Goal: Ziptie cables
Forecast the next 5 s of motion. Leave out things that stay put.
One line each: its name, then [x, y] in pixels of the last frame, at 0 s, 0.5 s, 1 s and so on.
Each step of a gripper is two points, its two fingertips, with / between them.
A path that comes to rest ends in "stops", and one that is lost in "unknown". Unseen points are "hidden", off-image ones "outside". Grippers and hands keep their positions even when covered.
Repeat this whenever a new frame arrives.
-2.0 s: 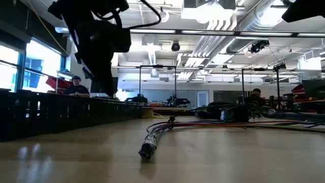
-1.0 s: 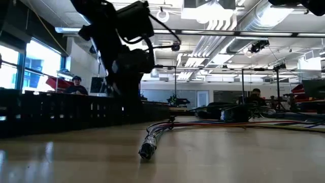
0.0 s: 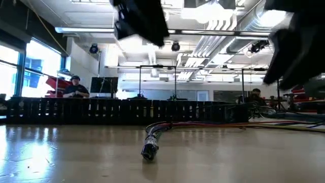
multicoloured wire bundle: [223, 126] [223, 126] [222, 125] [215, 124] [196, 126] [175, 94] [159, 75] [154, 89] [159, 87] [177, 72] [189, 47]
long black zip tie: hidden hidden hidden hidden hidden hidden [115, 122] [106, 125] [93, 120] [83, 102] [149, 89]
left gripper: [160, 47]/[167, 37] [150, 37]/[159, 33] [142, 126]/[169, 125] [126, 139]/[152, 139] [91, 145]/[109, 144] [49, 104]/[60, 102] [41, 67]/[48, 65] [46, 71]/[52, 69] [44, 71]/[50, 69] outside outside
right gripper: [265, 84]/[281, 89] [249, 122]/[257, 129] [254, 125]/[260, 127] [271, 120]/[277, 122] [275, 115]/[281, 117] [275, 77]/[280, 80] [231, 57]/[235, 60] [201, 67]/[204, 71] [185, 67]/[189, 71] [155, 63]/[161, 68] [181, 71]/[185, 74]

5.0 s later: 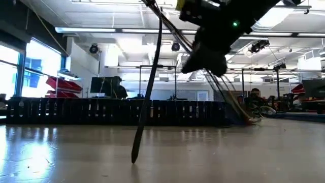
black slotted cable duct: [118, 111] [118, 111] [118, 111] [118, 112] [117, 112] [117, 112] [120, 112] [125, 113] [129, 114] stops
multicoloured wire bundle: [189, 47] [175, 47] [142, 78] [141, 93] [140, 107] [141, 115] [143, 116] [147, 118] [150, 118] stops
long black zip tie: [149, 89] [87, 85] [65, 120] [86, 104] [107, 88] [107, 71] [117, 54] [125, 43] [128, 43] stops
left gripper: outside outside [25, 76]/[31, 75] [25, 84]/[33, 83] [24, 91]/[35, 90] [42, 88]/[48, 87] [54, 104]/[60, 102] [58, 97]/[63, 96] [37, 76]/[40, 74] [0, 81]/[0, 79] [0, 92]/[0, 90]
right gripper: [181, 71]/[185, 74] [205, 83]/[209, 87] [194, 85]/[198, 88] [207, 95]/[211, 98] [220, 104]/[224, 107] [222, 79]/[232, 84] [221, 99]/[228, 102] [218, 97]/[223, 99] [216, 66]/[219, 70] [214, 42]/[218, 48] [214, 42]/[218, 47]

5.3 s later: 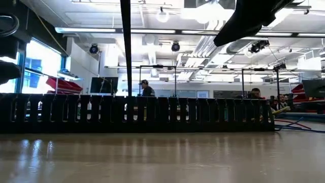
long black zip tie: [127, 43] [124, 43] [122, 43] [121, 43] [120, 43] [133, 44] [151, 45] stops
long black duct cover: hidden hidden hidden hidden hidden hidden hidden hidden [58, 90] [74, 81] [96, 78]
left gripper: [0, 99]/[0, 97] [0, 102]/[0, 100] [0, 104]/[0, 102] [0, 111]/[0, 109] [5, 114]/[9, 112] [15, 97]/[21, 95] [21, 87]/[29, 86] [27, 108]/[38, 106] [56, 90]/[62, 87] [68, 78]/[75, 76] [72, 50]/[85, 45]
right gripper: [213, 42]/[217, 47] [213, 43]/[217, 49] [213, 46]/[217, 51] [212, 44]/[216, 50] [209, 40]/[213, 46] [207, 23]/[210, 28] [207, 1]/[210, 6] [205, 6]/[209, 10] [202, 19]/[206, 22] [156, 73]/[165, 80] [169, 74]/[176, 75]

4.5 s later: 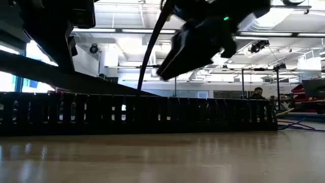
long black duct cover: [74, 81] [96, 78] [117, 74] [125, 77] [128, 86] [131, 98] [133, 100] [133, 100] [133, 100] [132, 96] [131, 95]
left gripper: [68, 78]/[75, 76] [72, 50]/[85, 45] [77, 23]/[96, 14] [96, 60]/[109, 51] [109, 97]/[118, 91] [109, 105]/[122, 100] [113, 105]/[127, 101] [118, 105]/[132, 101] [123, 104]/[137, 101] [124, 97]/[135, 91] [116, 101]/[130, 97]
right gripper: [156, 73]/[165, 80] [169, 74]/[176, 75] [181, 75]/[187, 71] [175, 76]/[181, 71] [170, 84]/[176, 79] [173, 98]/[179, 94] [176, 101]/[182, 97] [176, 101]/[182, 97] [176, 102]/[182, 98] [174, 100]/[180, 96] [172, 98]/[178, 94]

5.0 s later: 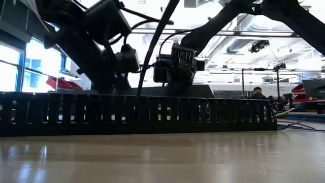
black slotted cable duct: [129, 115] [129, 115] [129, 115] [129, 115] [126, 115] stops
multicoloured wire bundle: [151, 119] [151, 119] [151, 119] [151, 119] [148, 119] stops
long black zip tie: [152, 45] [152, 45] [152, 45] [149, 45] [131, 45] [117, 45] [118, 45] [119, 45] [118, 45] [118, 45] [115, 45]
long black duct cover: [131, 95] [131, 97] [125, 94] [107, 73] [115, 59] [123, 51] [126, 62] [129, 58] [129, 57] [129, 60] [130, 69]
left gripper: [116, 101]/[130, 97] [115, 104]/[126, 100] [119, 100]/[127, 95] [122, 81]/[123, 73] [131, 71]/[131, 61] [139, 65]/[139, 55] [142, 83]/[145, 71] [144, 82]/[148, 69] [143, 82]/[148, 69] [143, 84]/[147, 72] [141, 91]/[145, 81]
right gripper: [172, 98]/[178, 94] [171, 97]/[177, 93] [176, 86]/[184, 84] [212, 48]/[224, 56] [241, 77]/[249, 82] [266, 95]/[270, 98] [274, 68]/[278, 72] [276, 56]/[280, 60] [266, 46]/[271, 50] [252, 51]/[256, 55] [229, 75]/[234, 78]

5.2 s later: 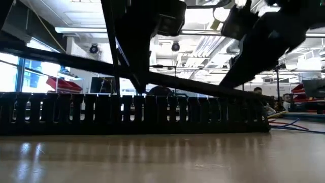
black slotted cable duct: [124, 115] [121, 115] [119, 115] [118, 115] [118, 115] [118, 115] [117, 115] [115, 115] [113, 115] [114, 115] [105, 115]
multicoloured wire bundle: [146, 120] [144, 120] [141, 120] [141, 120] [141, 120] [141, 120] [140, 120] [139, 120] [137, 120] [138, 120] [127, 120]
long black zip tie: [113, 45] [68, 69] [48, 94] [47, 118] [68, 140] [81, 148] [84, 148] [89, 145] [65, 140] [56, 137] [38, 132]
long black duct cover: [130, 74] [128, 85] [125, 92] [123, 93] [122, 96] [121, 98] [120, 98] [118, 98] [117, 98] [116, 97] [107, 97]
left gripper: [141, 95]/[144, 86] [133, 102]/[138, 97] [128, 87]/[133, 85] [107, 76]/[111, 75] [83, 86]/[88, 85] [53, 62]/[58, 61] [0, 84]/[0, 82] outside outside outside outside
right gripper: [218, 87]/[223, 89] [211, 92]/[217, 93] [207, 94]/[214, 96] [207, 95]/[213, 96] [206, 95]/[213, 96] [206, 95]/[213, 97] [206, 94]/[212, 95] [210, 89]/[214, 93] [233, 99]/[238, 102] [251, 112]/[256, 115] [247, 116]/[253, 119]

